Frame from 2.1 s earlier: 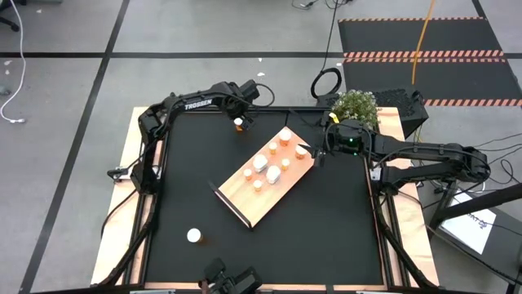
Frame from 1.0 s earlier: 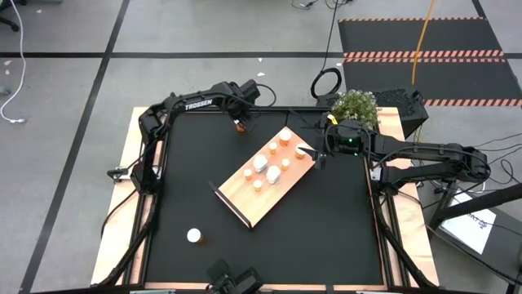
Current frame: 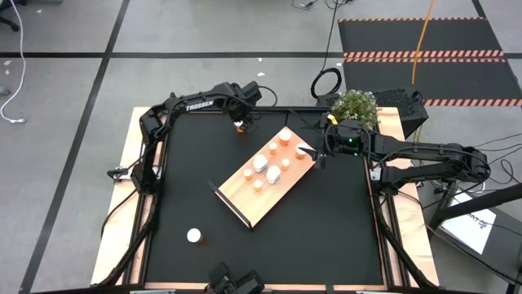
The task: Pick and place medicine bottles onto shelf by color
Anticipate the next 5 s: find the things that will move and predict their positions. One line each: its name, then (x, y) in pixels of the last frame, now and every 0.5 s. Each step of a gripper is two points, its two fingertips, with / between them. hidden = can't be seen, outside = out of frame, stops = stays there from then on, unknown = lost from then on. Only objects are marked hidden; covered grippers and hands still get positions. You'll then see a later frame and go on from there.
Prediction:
small orange pill bottle with white cap: (240, 127) (240, 127) (240, 127) (240, 127) (240, 127) (240, 127) (240, 127) (241, 131) (237, 133) (232, 142) (228, 163)
left gripper: (235, 123)/(247, 132) (235, 123)/(246, 131) (235, 123)/(246, 131) (235, 123)/(245, 130) (235, 123)/(244, 130) (235, 124)/(245, 132) (236, 125)/(245, 132) (237, 128)/(245, 136) (233, 131)/(242, 138) (228, 140)/(237, 147) (224, 160)/(232, 169)

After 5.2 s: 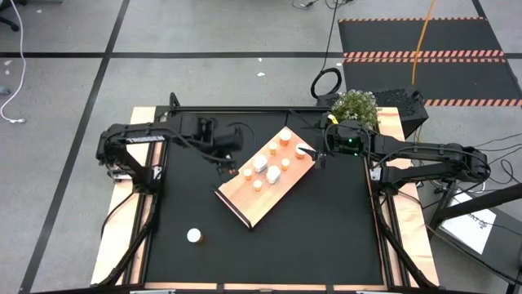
small orange pill bottle with white cap: (226, 172) (233, 188) (241, 191) (239, 190) (236, 190) stops
left gripper: (222, 169)/(229, 179) (229, 184)/(236, 194) (238, 187)/(244, 197) (237, 185)/(244, 198) (234, 182)/(242, 199) (223, 180)/(235, 199) (210, 177)/(228, 199) (199, 210)/(218, 231) (188, 234)/(207, 247) (183, 232)/(204, 244) (184, 228)/(205, 242)
right gripper: (302, 127)/(297, 147) (302, 127)/(297, 147) (302, 127)/(297, 147) (302, 127)/(297, 147) (302, 127)/(297, 147) (303, 133)/(298, 154) (305, 140)/(300, 162) (307, 171)/(310, 195) (303, 203)/(313, 228) (299, 213)/(311, 237) (298, 213)/(310, 238)

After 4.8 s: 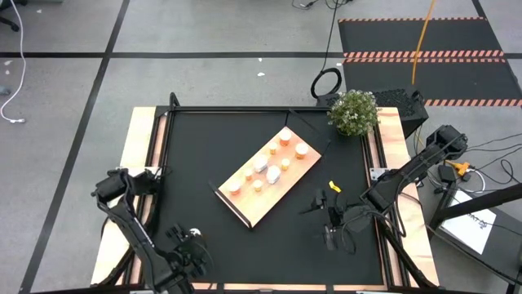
large amber pill bottle with white cap: (196, 237) (196, 237) (199, 239) (209, 244) (228, 249) (252, 248) (264, 239) (267, 239) (274, 238) (287, 232) (297, 223)
left gripper: (183, 228)/(206, 242) (185, 228)/(204, 242) (191, 231)/(206, 245) (203, 236)/(213, 251) (225, 240)/(230, 257) (252, 240)/(252, 257) (265, 232)/(264, 249) (269, 230)/(267, 248) (271, 227)/(270, 251) (279, 221)/(278, 251) (288, 215)/(285, 247)
right gripper: (299, 213)/(310, 238) (297, 213)/(309, 238) (295, 214)/(306, 239) (289, 215)/(299, 241) (280, 224)/(289, 249) (269, 233)/(276, 258) (263, 228)/(266, 253) (262, 229)/(263, 250) (269, 230)/(270, 246) (282, 226)/(284, 242) (291, 218)/(292, 233)

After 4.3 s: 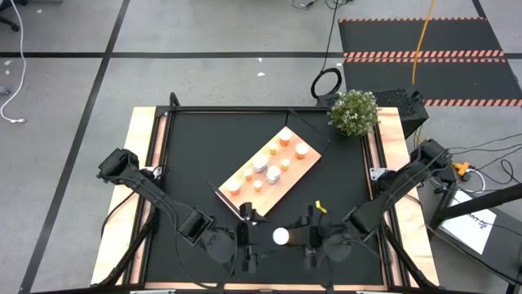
large amber pill bottle with white cap: (283, 236) (293, 227) (302, 218) (308, 212) (307, 213) (306, 214) (305, 214) (305, 214) (304, 216) stops
left gripper: (275, 223)/(275, 253) (284, 218)/(282, 248) (294, 212)/(290, 244) (301, 207)/(297, 237) (303, 205)/(300, 231) (305, 206)/(302, 227) (306, 206)/(303, 225) (305, 207)/(303, 225) stops
right gripper: (279, 229)/(281, 245) (288, 221)/(289, 237) (297, 213)/(297, 228) (301, 208)/(302, 223) (301, 207)/(301, 223) (300, 208)/(301, 224) (299, 208)/(300, 224) (299, 206)/(299, 224) (303, 205)/(305, 225) (309, 205)/(313, 226) (306, 206)/(309, 224)

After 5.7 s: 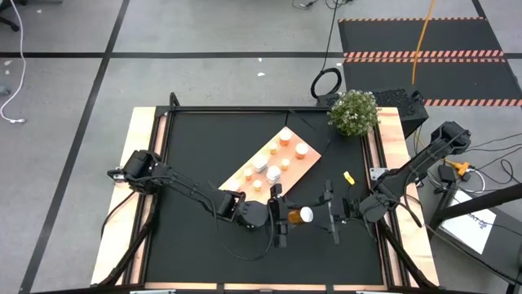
large amber pill bottle with white cap: (300, 216) (300, 216) (285, 209) (270, 200) (261, 193) (254, 196) (251, 200) stops
left gripper: (302, 207)/(299, 225) (288, 198)/(288, 231) (247, 174)/(259, 198) (231, 183)/(241, 201) (224, 188)/(233, 203) (225, 188)/(233, 202) (225, 188)/(233, 202) (226, 188)/(234, 202) (228, 187)/(236, 201) (230, 186)/(238, 200) (237, 184)/(241, 195)
right gripper: (301, 207)/(305, 222) (301, 208)/(305, 222) (285, 200)/(287, 216) (267, 191)/(267, 208) (258, 184)/(258, 200) (251, 189)/(252, 204) (247, 192)/(249, 207) (247, 193)/(250, 208) (255, 191)/(261, 208) (263, 188)/(272, 208) (286, 187)/(295, 204)

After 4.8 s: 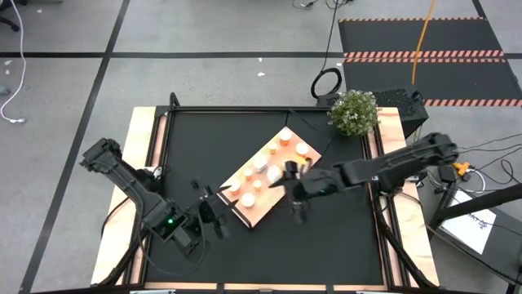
left gripper: (232, 185)/(239, 199) (246, 183)/(244, 189) (238, 178)/(236, 180) (215, 172)/(214, 175) (214, 172)/(212, 174) (213, 171)/(211, 174) (211, 171)/(210, 173) (211, 171)/(210, 173) (209, 169)/(207, 172) (206, 174)/(204, 176) (206, 175)/(204, 177)
right gripper: (268, 187)/(279, 207) (312, 186)/(319, 198) (327, 186)/(329, 189) (333, 190)/(335, 194) (335, 190)/(337, 193) (337, 189)/(339, 192) (339, 189)/(341, 191) (331, 180)/(333, 182) (328, 173)/(330, 175) stops

